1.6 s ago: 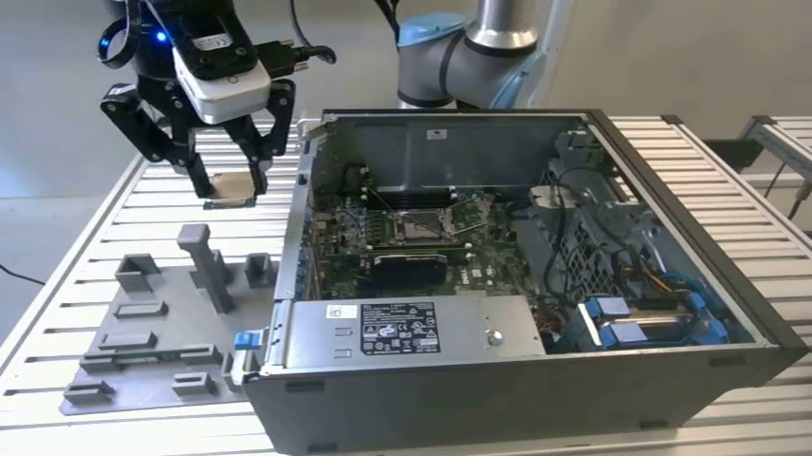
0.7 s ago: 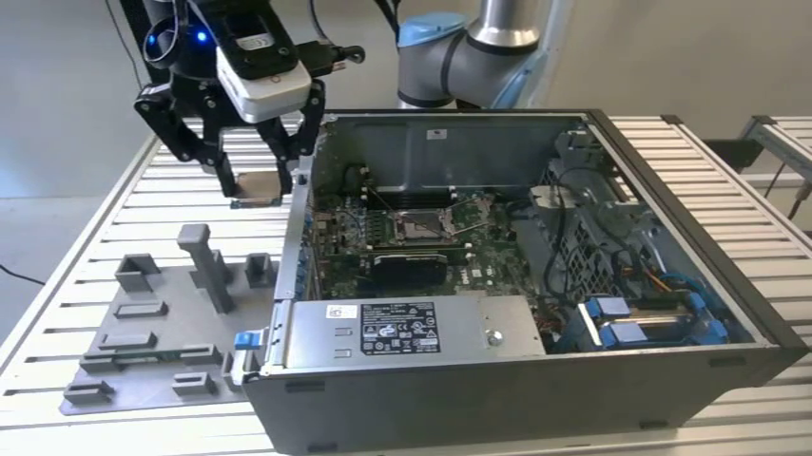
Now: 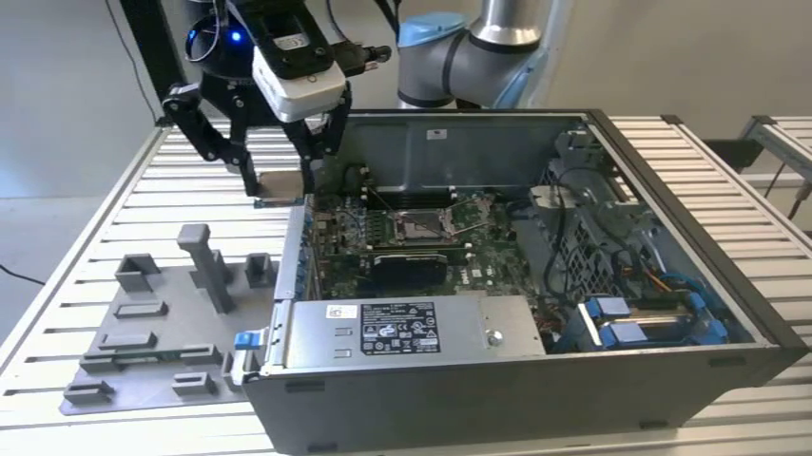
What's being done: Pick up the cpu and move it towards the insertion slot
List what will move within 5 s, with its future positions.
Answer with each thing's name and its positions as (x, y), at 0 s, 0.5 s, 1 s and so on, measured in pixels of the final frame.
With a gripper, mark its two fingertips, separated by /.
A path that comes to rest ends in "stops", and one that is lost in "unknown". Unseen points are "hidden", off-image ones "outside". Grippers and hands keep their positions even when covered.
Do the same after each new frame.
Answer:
square metallic CPU chip: (279, 187) (292, 187) (307, 186) (326, 186) (341, 185) (358, 185) (377, 185) (400, 184) (420, 184) (439, 183) (457, 182)
gripper: (289, 194)/(289, 194) (304, 194)/(304, 194) (320, 194)/(320, 194) (336, 194)/(336, 194) (350, 194)/(350, 194) (365, 194)/(365, 194) (382, 194)/(382, 194) (402, 195)/(402, 195) (422, 195)/(422, 195) (440, 195)/(440, 195) (457, 195)/(457, 195)

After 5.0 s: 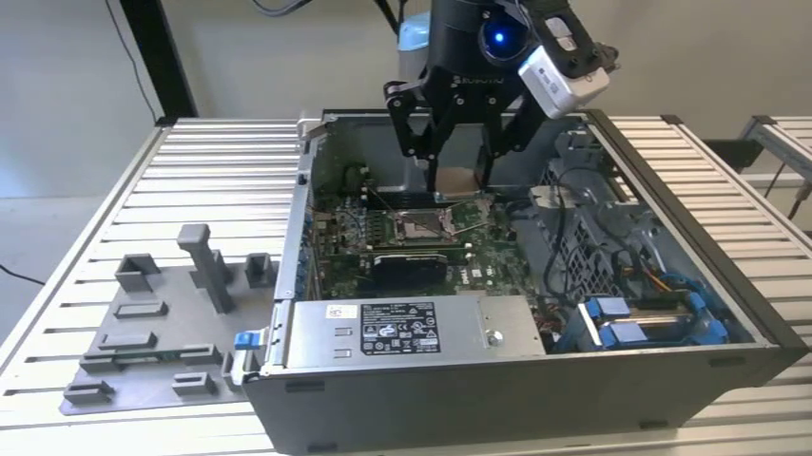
square metallic CPU chip: (457, 182) (456, 178) (456, 173) (456, 169) (456, 164) (454, 159) (452, 155) (451, 152) (448, 150) (445, 147) (440, 142)
gripper: (457, 195)/(457, 195) (461, 195)/(461, 195) (462, 194)/(462, 194) (460, 187)/(460, 187) (457, 177)/(457, 177) (455, 170)/(455, 170) (453, 166)/(453, 166) (452, 162)/(452, 162) (451, 159)/(451, 159) (447, 157)/(447, 157) (442, 152)/(442, 152)

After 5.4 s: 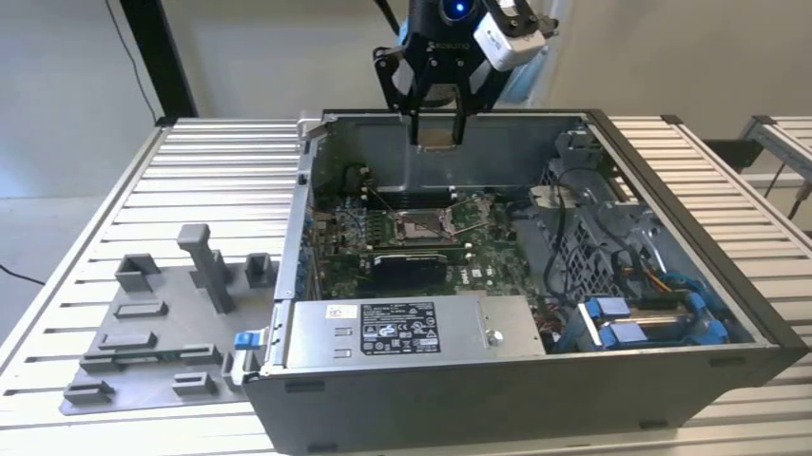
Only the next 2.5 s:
square metallic CPU chip: (435, 138) (433, 133) (432, 127) (430, 122) stops
gripper: (438, 147)/(438, 147) (434, 139)/(434, 139) (432, 133)/(432, 133) (431, 128)/(431, 128) stops

